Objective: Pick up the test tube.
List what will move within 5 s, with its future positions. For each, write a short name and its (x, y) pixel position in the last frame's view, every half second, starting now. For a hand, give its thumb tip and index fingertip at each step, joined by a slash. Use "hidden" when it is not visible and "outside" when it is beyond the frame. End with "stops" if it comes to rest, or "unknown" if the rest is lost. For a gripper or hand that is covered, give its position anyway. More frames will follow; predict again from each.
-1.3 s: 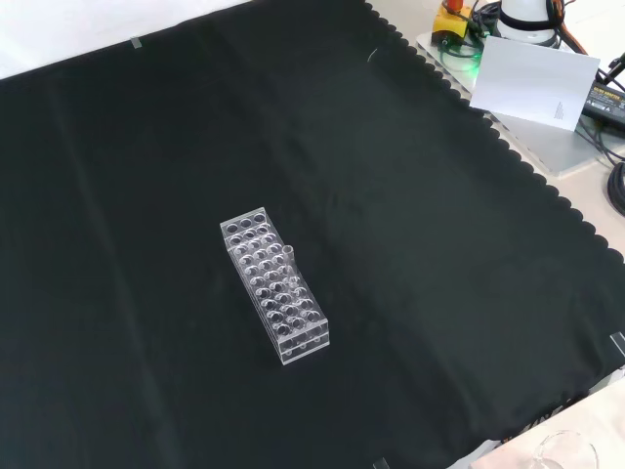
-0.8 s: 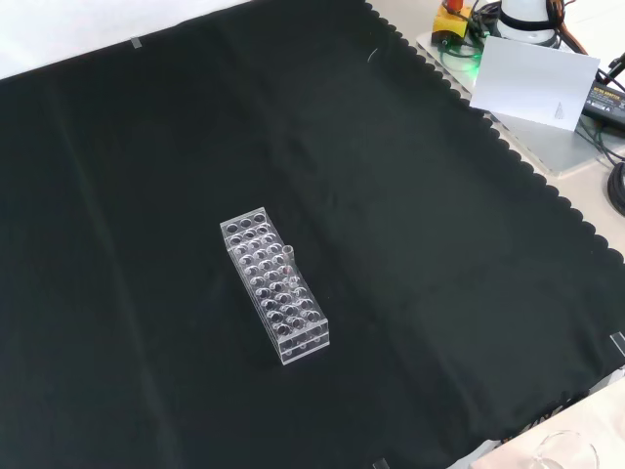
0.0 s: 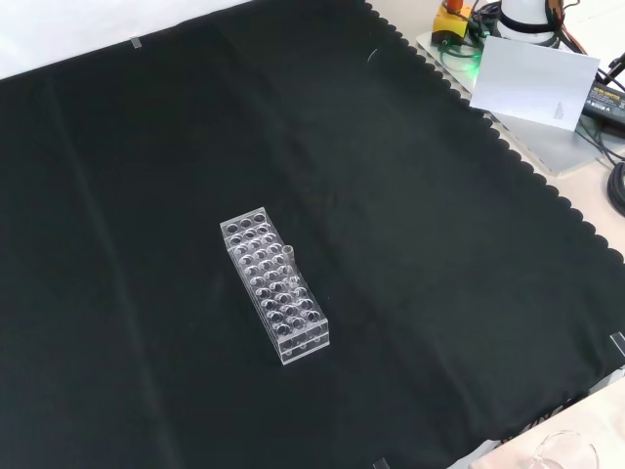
white five-fingered robot hand: outside (325, 18)/(242, 7) (310, 77)/(231, 84) (304, 131)/(229, 150) (301, 183)/(232, 211) (310, 218)/(246, 254) (321, 243)/(263, 282) (320, 242)/(274, 274) (315, 244)/(280, 268) (317, 250)/(284, 272) (316, 252)/(296, 266)

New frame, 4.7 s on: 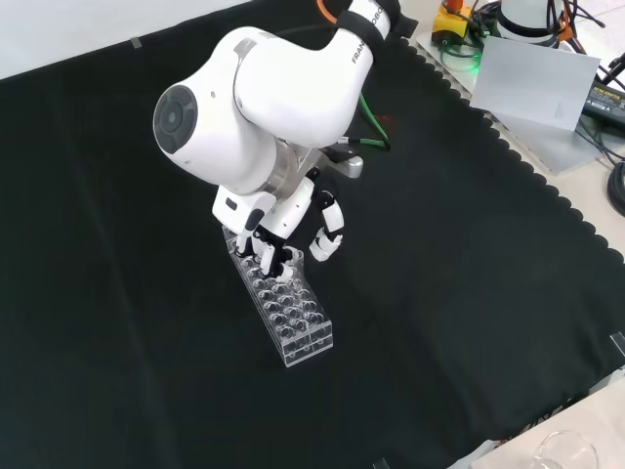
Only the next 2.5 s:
clear glass test tube: (298, 277) (302, 274) (298, 271) (295, 266) (289, 253) (282, 243)
white five-fingered robot hand: (317, 253)/(286, 274) (314, 250)/(298, 263) (307, 247)/(293, 259) (302, 244)/(288, 257) (296, 229)/(283, 243) (291, 219)/(277, 232)

